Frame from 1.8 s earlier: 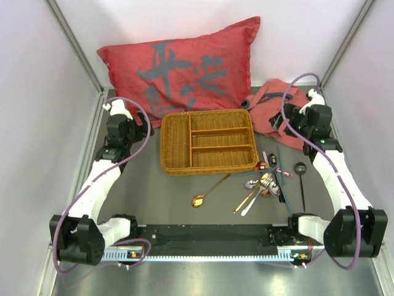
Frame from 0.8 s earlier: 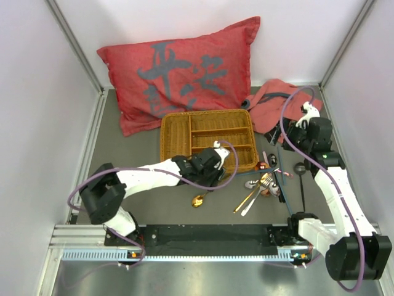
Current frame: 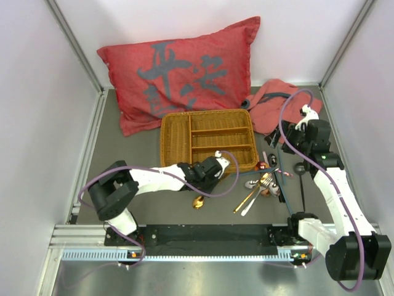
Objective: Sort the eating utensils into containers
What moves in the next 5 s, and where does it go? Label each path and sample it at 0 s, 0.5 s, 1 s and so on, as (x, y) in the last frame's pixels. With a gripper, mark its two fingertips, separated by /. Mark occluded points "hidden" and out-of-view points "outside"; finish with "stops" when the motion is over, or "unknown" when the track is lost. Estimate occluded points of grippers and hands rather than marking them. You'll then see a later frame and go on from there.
gold spoon: (208, 190) (207, 173) (196, 141) (174, 134) (175, 145) (175, 150) stops
slim black spoon: (275, 178) (275, 178) (275, 178) (275, 178) (275, 178) (275, 178) (272, 177) (266, 174) (265, 166) (267, 157) (264, 148)
blue chopstick: (285, 197) (285, 197) (285, 197) (285, 197) (285, 197) (285, 197) (288, 195) (294, 193) (296, 193) stops
silver fork: (257, 196) (257, 196) (257, 196) (257, 196) (257, 196) (257, 196) (257, 195) (247, 195) (237, 197) (232, 199) (230, 200)
gold fork: (252, 192) (252, 192) (252, 192) (252, 192) (252, 192) (252, 192) (252, 192) (244, 193) (239, 193) stops
silver spoon: (260, 182) (260, 182) (260, 182) (260, 182) (260, 182) (260, 182) (259, 179) (251, 176) (246, 176) (246, 180) (245, 183)
blue knife: (255, 172) (255, 172) (255, 172) (255, 172) (255, 172) (255, 172) (253, 172) (250, 172) (247, 171) (246, 174) (248, 180)
iridescent spoon: (272, 170) (272, 170) (272, 170) (272, 170) (272, 170) (272, 170) (273, 169) (274, 172) (274, 174) (277, 180) (280, 190)
copper spoon: (263, 179) (263, 179) (263, 179) (263, 179) (263, 179) (263, 179) (263, 179) (257, 177) stops
pink-handled spoon: (270, 176) (270, 176) (270, 176) (270, 176) (270, 176) (270, 176) (267, 175) (260, 174) stops
robot's left gripper: (209, 192)/(209, 192) (206, 194)/(206, 194) (197, 144)/(197, 144) (173, 132)/(173, 132) (167, 139)/(186, 136) (176, 129)/(193, 128) (176, 134)/(193, 133) (176, 134)/(193, 133) (177, 135)/(194, 134) (193, 138)/(208, 140) (225, 134)/(238, 140)
robot's right gripper: (266, 138)/(284, 142) (266, 140)/(285, 144) (266, 139)/(284, 144) (267, 142)/(286, 147) (269, 146)/(290, 152) (263, 155)/(279, 160) (265, 156)/(275, 159) (271, 157)/(271, 157) (273, 148)/(273, 148) (279, 138)/(279, 138) (278, 123)/(278, 124)

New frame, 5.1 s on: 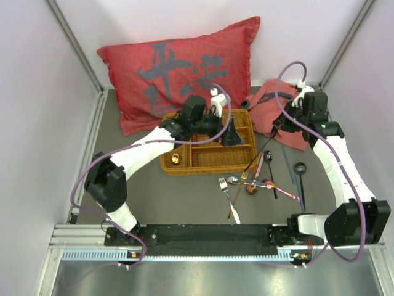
slim black spoon: (262, 147) (249, 146) (223, 137) (197, 129) (182, 130) (182, 142) stops
glossy black spoon: (271, 171) (271, 171) (271, 171) (271, 171) (271, 171) (271, 171) (270, 170) (271, 165) (269, 151) (257, 139) (250, 137)
iridescent spoon: (280, 190) (280, 190) (280, 190) (280, 190) (280, 190) (280, 190) (280, 190) (279, 190) (276, 194) (276, 199) (276, 199)
robot's left gripper: (231, 136)/(243, 143) (247, 151)/(252, 154) (247, 150)/(247, 150) (199, 134)/(199, 134) (180, 136)/(181, 136) (165, 140)/(183, 136) (168, 137)/(185, 133) (171, 133)/(188, 130) (195, 131)/(208, 129) (230, 147)/(241, 150) (244, 151)/(250, 153)
robot's right gripper: (274, 123)/(274, 123) (259, 120)/(260, 120) (252, 118)/(266, 121) (254, 124)/(270, 128) (260, 139)/(278, 142) (266, 156)/(278, 158) (269, 168)/(272, 169) (271, 166)/(271, 166) (273, 142)/(273, 142) (256, 137)/(256, 137) (249, 135)/(249, 135)

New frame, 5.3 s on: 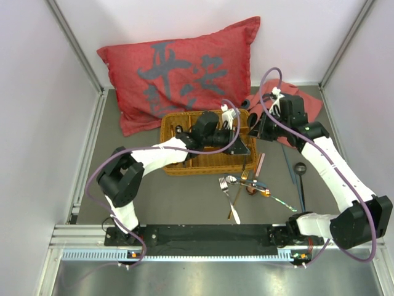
glossy black spoon: (249, 136) (229, 131) (190, 120) (180, 140) (179, 146) stops
blue chopstick: (289, 165) (289, 165) (289, 165) (289, 165) (289, 165) (289, 165) (287, 164) (278, 159) (270, 145) (245, 137) (238, 131)
robot's left gripper: (249, 152)/(249, 152) (238, 146)/(238, 146) (194, 135)/(194, 135) (179, 146)/(179, 146) (170, 145)/(187, 144) (176, 143)/(192, 142) (178, 142)/(193, 141) (180, 141)/(195, 139) (197, 133)/(209, 131) (227, 141)/(235, 141) (240, 140)/(241, 140)
robot's right gripper: (249, 134)/(249, 134) (241, 131)/(259, 135) (247, 132)/(268, 134) (255, 144)/(276, 147) (268, 147)/(290, 151) (280, 153)/(297, 157) (277, 157)/(288, 159) (279, 157)/(279, 157) (274, 135)/(275, 135) (244, 128)/(244, 128) (239, 125)/(239, 125)

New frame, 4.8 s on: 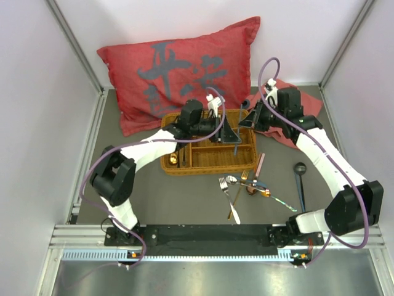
round black spoon: (301, 182) (301, 182) (301, 182) (301, 182) (301, 182) (301, 182) (301, 182) (301, 182) (301, 182) (291, 178) (284, 160)
blue chopstick: (238, 132) (237, 130) hidden hidden hidden hidden (213, 123) stops
blue chopstick: (299, 193) (299, 193) (299, 193) (299, 193) (299, 193) (299, 193) (299, 193) (299, 193) (299, 193) (283, 188) (276, 183)
iridescent spoon: (276, 199) (276, 199) (276, 199) (276, 199) (276, 199) (276, 199) (276, 199) (276, 199) (276, 199) (265, 199) (263, 199)
robot's left gripper: (236, 141)/(241, 141) (240, 135)/(240, 135) (217, 116)/(217, 116) (210, 109)/(210, 109) (209, 118)/(211, 120) (200, 103)/(212, 119) (180, 93)/(200, 101) (189, 125)/(206, 131) (192, 127)/(209, 134) stops
robot's right gripper: (239, 124)/(239, 124) (235, 124)/(244, 128) (242, 127)/(260, 131) (259, 129)/(278, 135) (267, 134)/(287, 139) (268, 135)/(289, 141) (271, 139)/(292, 144) (291, 155)/(312, 164) (291, 171)/(309, 178) (293, 174)/(293, 174) (286, 156)/(286, 156)

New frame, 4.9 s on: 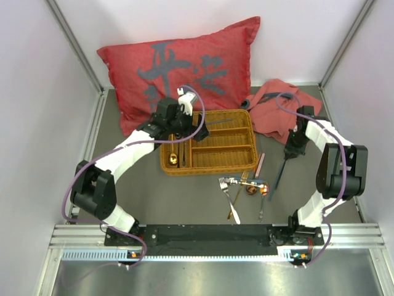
round black spoon: (284, 162) (276, 150) (254, 141) (232, 133) (213, 130) (195, 127) (185, 133) (185, 137) stops
blue chopstick: (276, 183) (276, 183) (276, 183) (276, 183) (276, 183) (276, 183) (276, 183) (276, 183) (276, 183) (277, 179) (274, 167)
robot's left gripper: (193, 128)/(209, 133) (208, 128)/(220, 131) (227, 135)/(236, 139) (236, 143)/(242, 146) (234, 144)/(235, 144) (197, 135)/(197, 135) (184, 140)/(184, 140) (169, 139)/(186, 138) (168, 135)/(185, 134) (169, 132)/(186, 132) (181, 130)/(196, 130)
robot's right gripper: (286, 159)/(286, 159) (284, 145)/(284, 145) (257, 127)/(257, 127) (233, 126)/(233, 126) (227, 123)/(239, 127) (231, 126)/(249, 129) (248, 143)/(267, 145) (263, 151)/(282, 155) (276, 171)/(284, 173) (280, 176)/(280, 176) (281, 150)/(281, 150)

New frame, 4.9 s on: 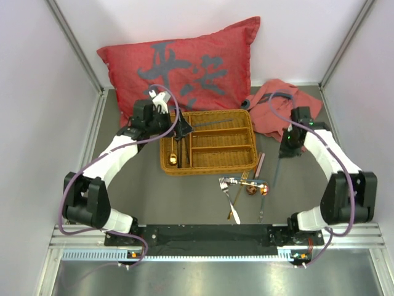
blue chopstick: (277, 169) (256, 150) (247, 144) (244, 140) (222, 123) (209, 117) (210, 123) (213, 125) stops
robot's left gripper: (179, 130)/(194, 129) (217, 136)/(229, 139) (239, 146)/(248, 148) (249, 144)/(249, 144) (226, 127)/(226, 127) (215, 112)/(215, 112) (208, 124)/(208, 124) (201, 98)/(213, 114) (190, 87)/(209, 98) (191, 104)/(209, 114) (191, 109)/(209, 118)
robot's right gripper: (281, 157)/(281, 157) (257, 134)/(257, 134) (249, 131)/(249, 131) (247, 129)/(249, 130) (242, 127)/(260, 132) (252, 129)/(270, 135) (258, 138)/(277, 143) (259, 143)/(278, 149) (258, 151)/(274, 156) (257, 150)/(269, 154) (262, 146)/(274, 151)

